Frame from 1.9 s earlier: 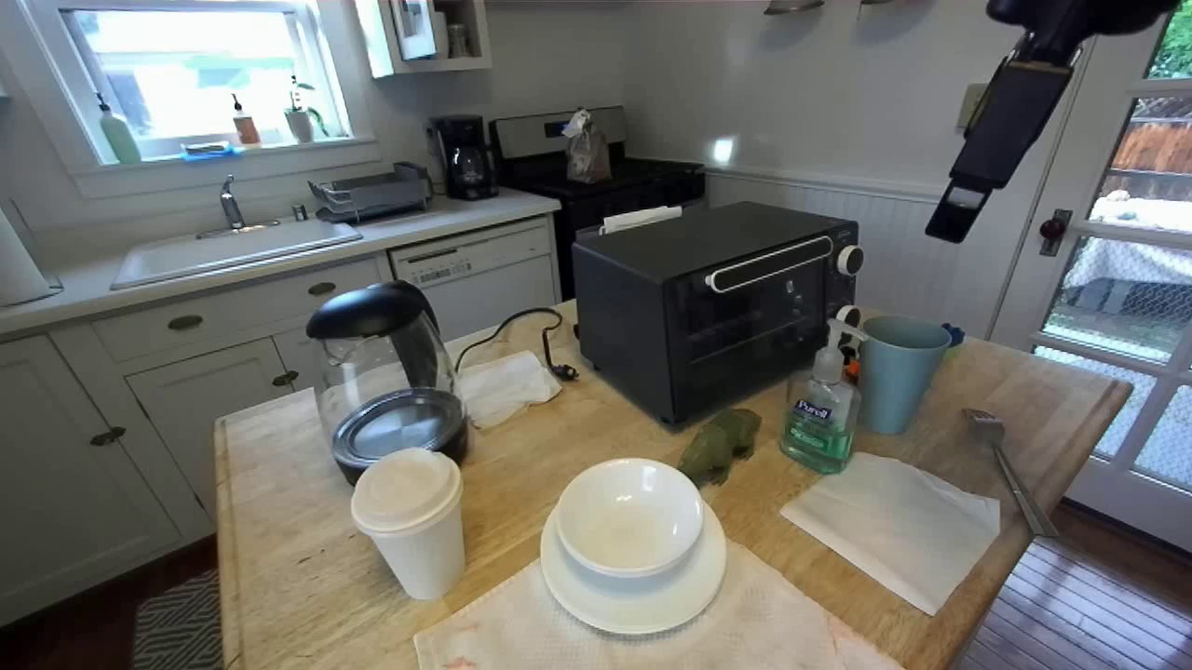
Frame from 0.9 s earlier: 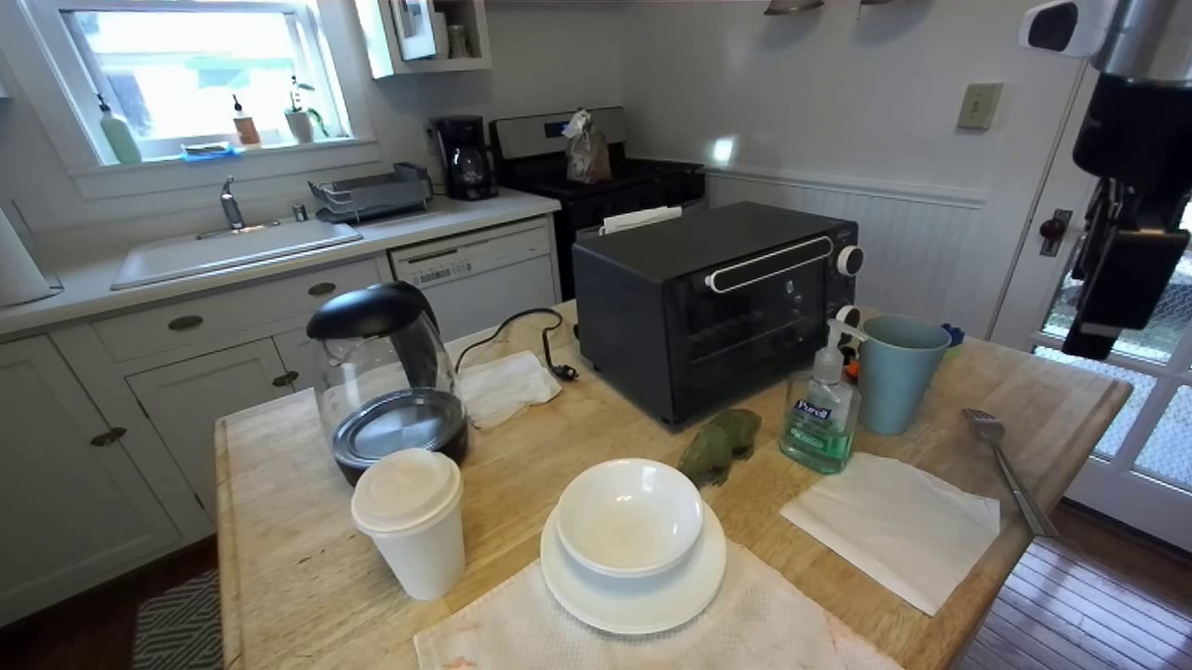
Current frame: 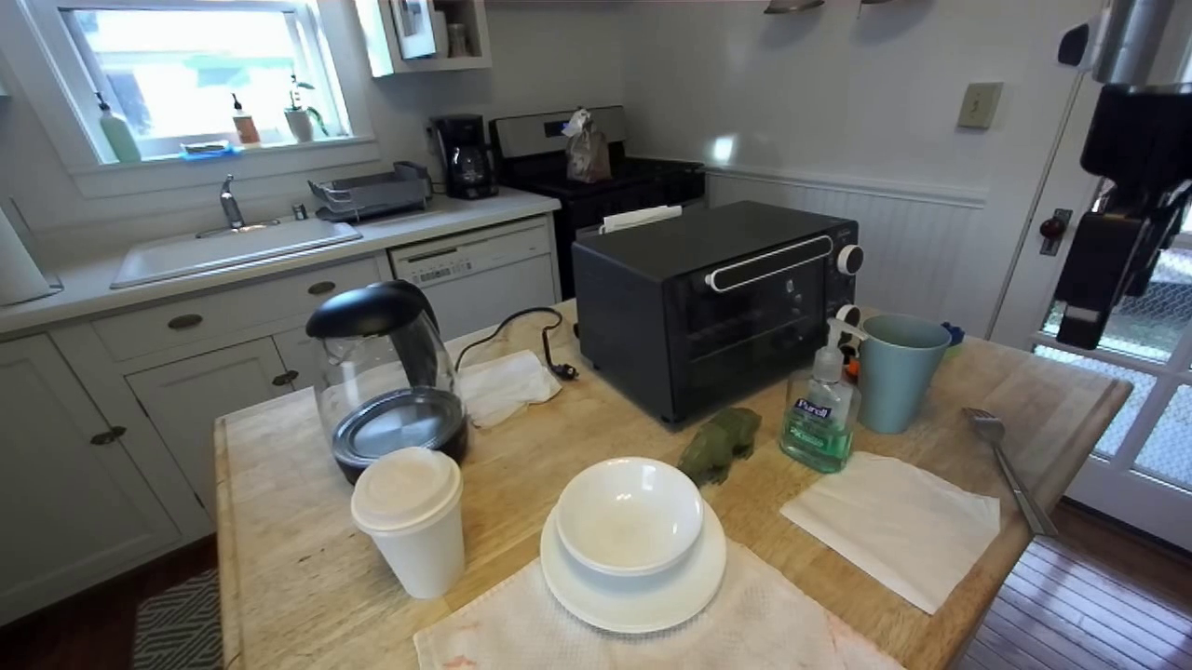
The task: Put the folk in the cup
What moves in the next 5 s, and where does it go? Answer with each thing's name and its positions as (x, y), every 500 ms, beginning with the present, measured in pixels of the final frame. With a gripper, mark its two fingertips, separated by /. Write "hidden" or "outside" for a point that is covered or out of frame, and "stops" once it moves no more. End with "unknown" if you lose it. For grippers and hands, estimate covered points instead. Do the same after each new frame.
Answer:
gripper: (1120, 296)/(1076, 343) (1178, 386)/(1099, 424) (1171, 449)/(1075, 469) (1116, 472)/(1026, 480) (1081, 464)/(1001, 470) (1062, 470)/(993, 475) (1045, 480)/(998, 484) (1032, 478)/(1020, 479) (1032, 477)/(1020, 478) (1024, 465)/(1013, 466) (1023, 461)/(1006, 462)

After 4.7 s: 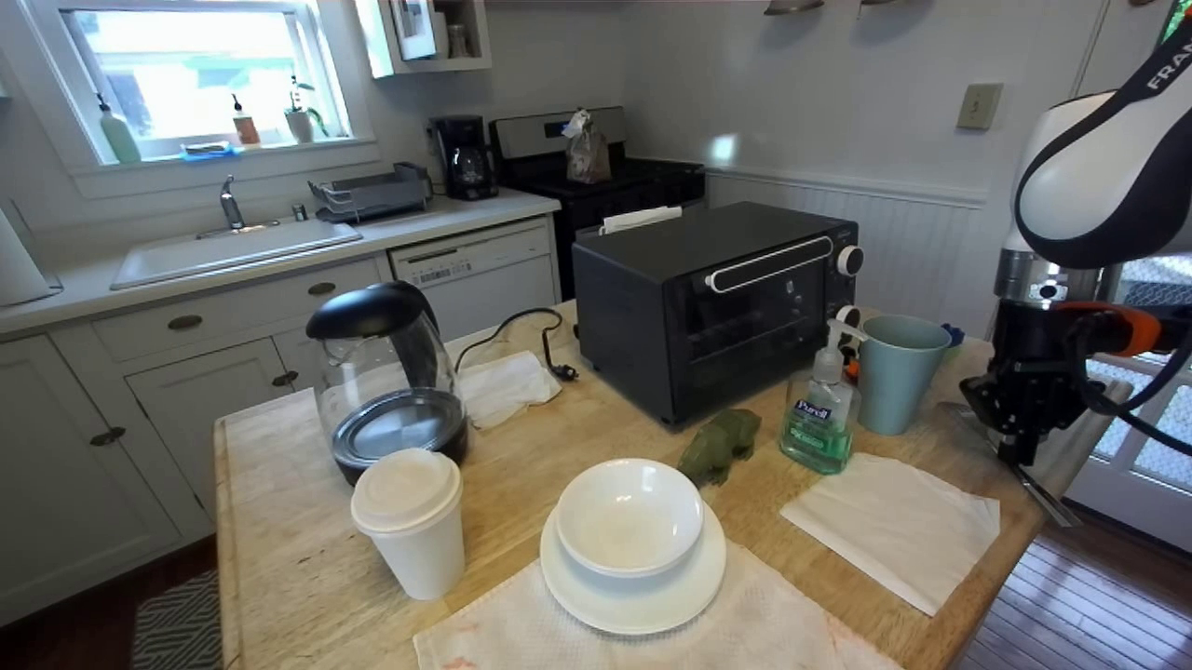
metal fork: (1008, 460) (1008, 460) (1008, 460) (1013, 460) (1020, 455) (1030, 429) (1036, 392) (1032, 362) (1013, 318) (991, 281) (959, 249)
gripper: (1020, 462)/(1009, 462) (1026, 449)/(990, 451) (1028, 444)/(970, 448) (1005, 451)/(989, 452) (1005, 449)/(996, 450) (1022, 420)/(1014, 421) (1030, 379)/(1021, 380) (1026, 354)/(1017, 355) (1005, 308)/(996, 310) (987, 271)/(978, 272) (955, 240)/(946, 241)

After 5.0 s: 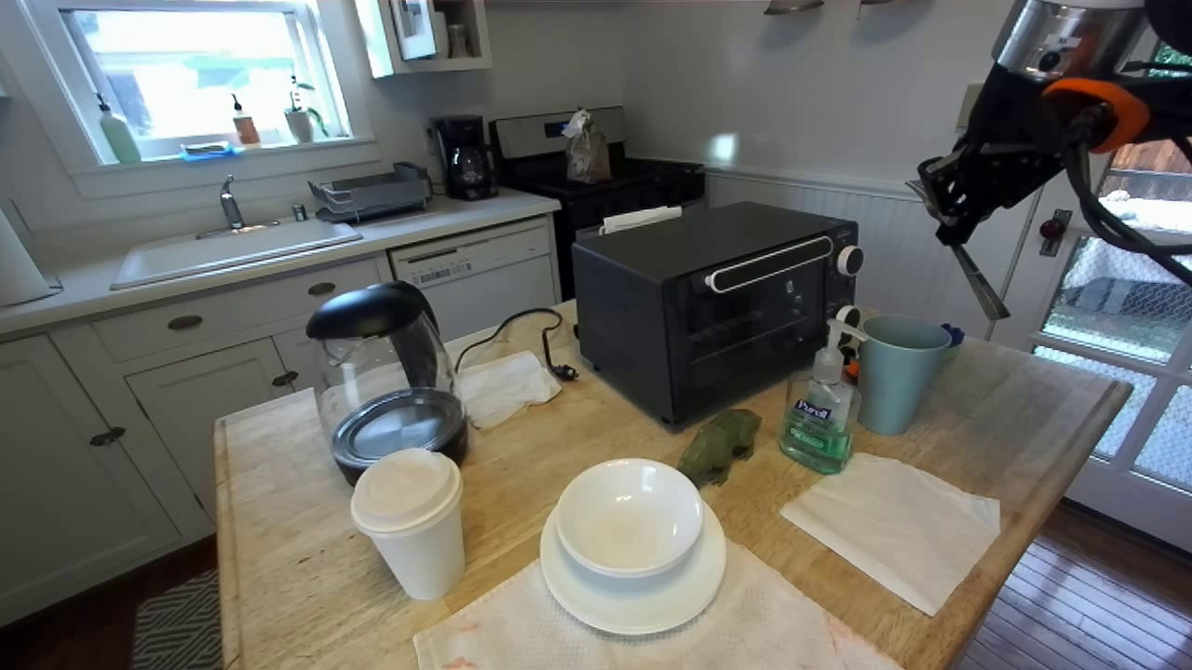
metal fork: (959, 249) (942, 253) (924, 257) (914, 257) (907, 281) (900, 311) (895, 325) (894, 328) (894, 328) (893, 334) (893, 343)
gripper: (955, 240)/(946, 241) (941, 227)/(932, 228) (923, 244)/(914, 245) (914, 249)/(906, 250) (908, 277)/(900, 279) (899, 310)/(891, 311) (892, 319)/(884, 319) (887, 322)/(879, 323) (889, 323)/(874, 324) (881, 324)/(881, 324) (891, 328)/(890, 328)

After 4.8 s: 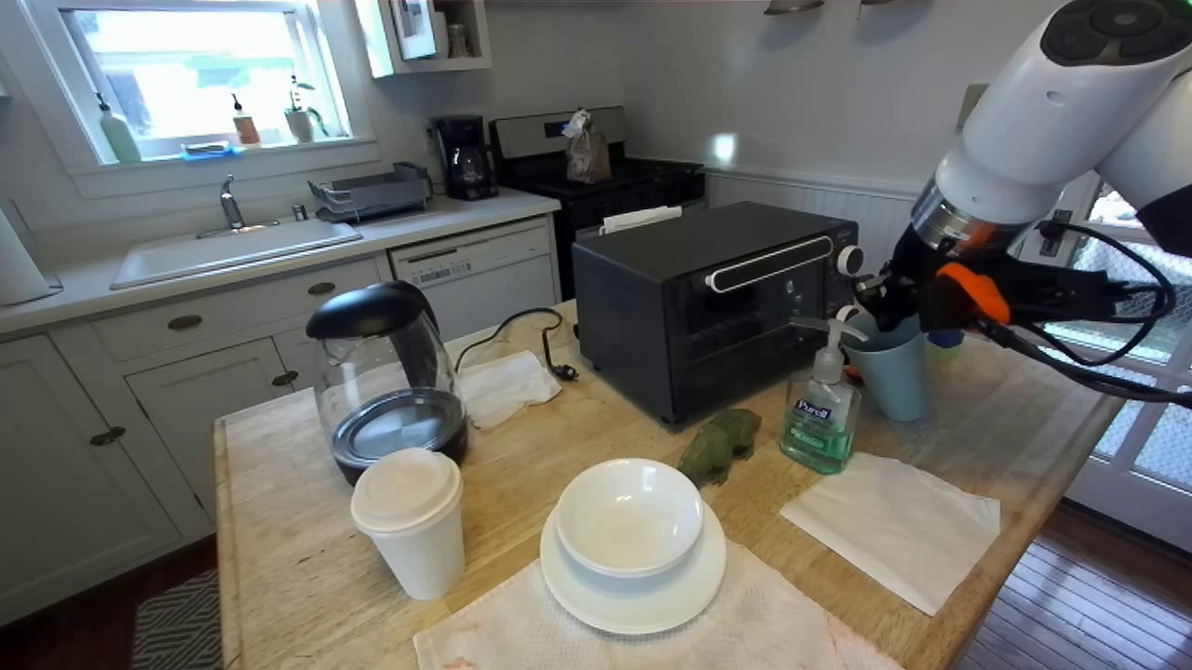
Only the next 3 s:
gripper: (882, 325)/(881, 326) (901, 326)/(900, 326) (909, 320)/(908, 320) (928, 291)/(892, 293) (967, 266)/(892, 272) (1005, 237)/(923, 248) (1042, 196)/(953, 210)

